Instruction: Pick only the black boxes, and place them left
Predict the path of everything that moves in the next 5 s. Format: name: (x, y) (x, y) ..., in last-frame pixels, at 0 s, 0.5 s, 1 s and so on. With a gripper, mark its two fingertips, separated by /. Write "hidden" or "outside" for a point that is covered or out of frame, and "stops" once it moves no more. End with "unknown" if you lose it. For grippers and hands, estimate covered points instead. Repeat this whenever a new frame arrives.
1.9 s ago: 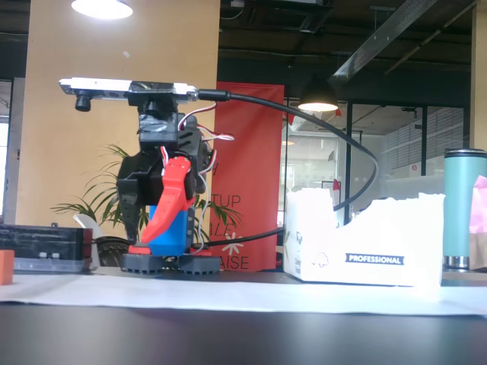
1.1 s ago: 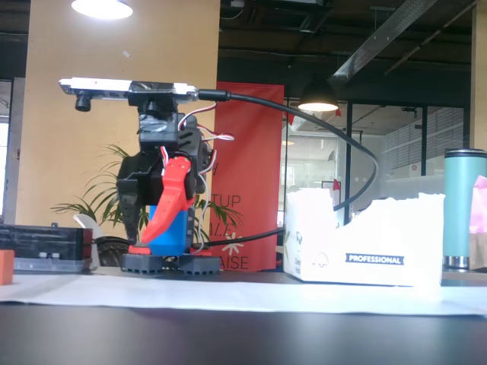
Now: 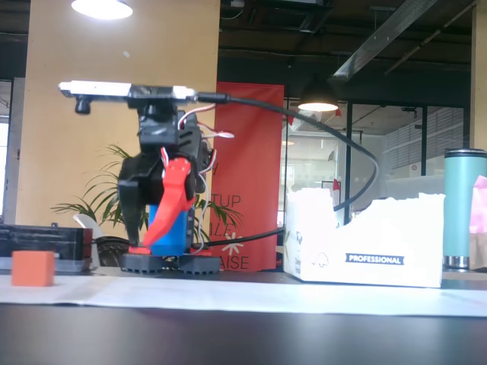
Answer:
orange cube: (33, 268) (68, 270) (93, 271) (114, 271) (145, 272) (175, 273) (205, 274) (233, 275) (266, 276) (295, 278) (325, 279)
black and white box: hidden hidden hidden hidden hidden hidden (23, 249) (23, 249) (97, 214) (268, 78) (356, 91)
purple cube: hidden hidden hidden hidden hidden hidden hidden hidden hidden (0, 276) (16, 278)
gripper: (140, 248)/(140, 248) (137, 155)/(190, 159) (83, 90)/(188, 128) (15, 106)/(128, 141) (4, 159)/(120, 188) outside/(89, 216) outside/(87, 264) outside/(42, 304) (74, 258)/(121, 261) (254, 118)/(297, 107) (356, 125)/(385, 110)

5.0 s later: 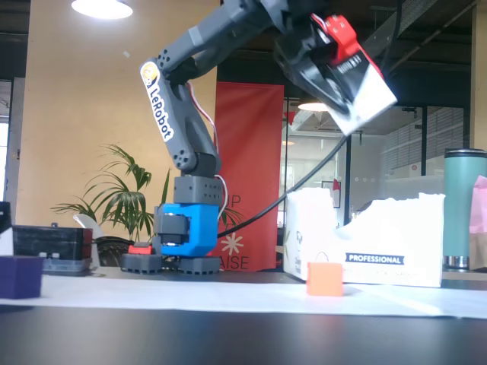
orange cube: (325, 279) (353, 280) (382, 281) (408, 282) (433, 283) (457, 283) (477, 284) hidden hidden hidden hidden
black and white box: (356, 91) (369, 157) (383, 222) (388, 248) stops
purple cube: (16, 278) (51, 279) (87, 279) (120, 280) (152, 281) (182, 283) (210, 283) (241, 285) (271, 286) (307, 287) (342, 288)
black and white box: (0, 240) (18, 242) (37, 243) (60, 244) (85, 245) (109, 247) (130, 248) (153, 248) (155, 245) (200, 226) (250, 158)
clear screwdriver with red cap: hidden hidden hidden (0, 278) (7, 280) (17, 282) (29, 284) (51, 285) (72, 287) (97, 288) (126, 288)
gripper: (356, 125)/(385, 110) (358, 188)/(386, 179) (360, 208)/(415, 204) (334, 129)/(396, 117) (205, 82)/(294, 106) (121, 108)/(224, 154) (98, 153)/(205, 201) (115, 222)/(212, 251) (125, 256)/(155, 262) (183, 243)/(214, 245) (231, 170)/(259, 170)

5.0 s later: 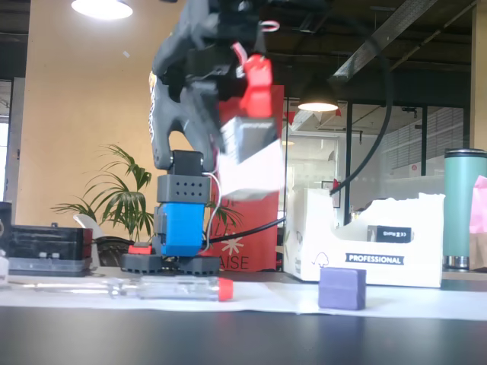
purple cube: (342, 288) (370, 290) (405, 291) (438, 292) (463, 293) hidden hidden hidden hidden hidden hidden
black and white box: (250, 158) (320, 136) (356, 130) (360, 198) (365, 240) stops
clear screwdriver with red cap: (126, 288) (151, 289) (184, 290) (217, 291) (249, 292) (279, 294) (306, 295) (333, 295) (365, 296) (399, 297) (434, 298)
black and white box: (0, 245) (4, 245) (24, 246) (51, 247) (80, 248) (107, 249) (132, 250) (158, 251) (191, 252) (220, 253) (248, 255)
gripper: (231, 170)/(259, 170) (301, 149)/(326, 144) (340, 142)/(360, 134) (340, 198)/(362, 196) (367, 173)/(447, 157) (333, 146)/(425, 126) (264, 133)/(366, 111) (165, 125)/(268, 114) (142, 164)/(258, 158) (164, 230)/(282, 232) (213, 290)/(320, 296)

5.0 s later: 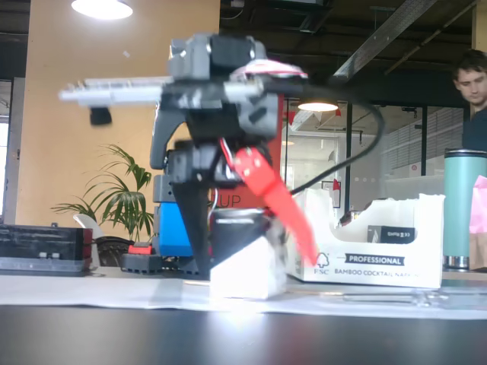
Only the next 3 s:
clear screwdriver with red cap: (434, 298) (468, 300) (479, 301) (485, 301) hidden hidden hidden
black and white box: (248, 255) (274, 221) (329, 123) (353, 90) (340, 171) (331, 220) (330, 221)
gripper: (213, 290)/(320, 296) (258, 274)/(299, 277) (346, 131)/(384, 120) (353, 125)/(379, 113) (310, 197)/(334, 194) (322, 219)/(375, 214) (326, 144)/(365, 136)

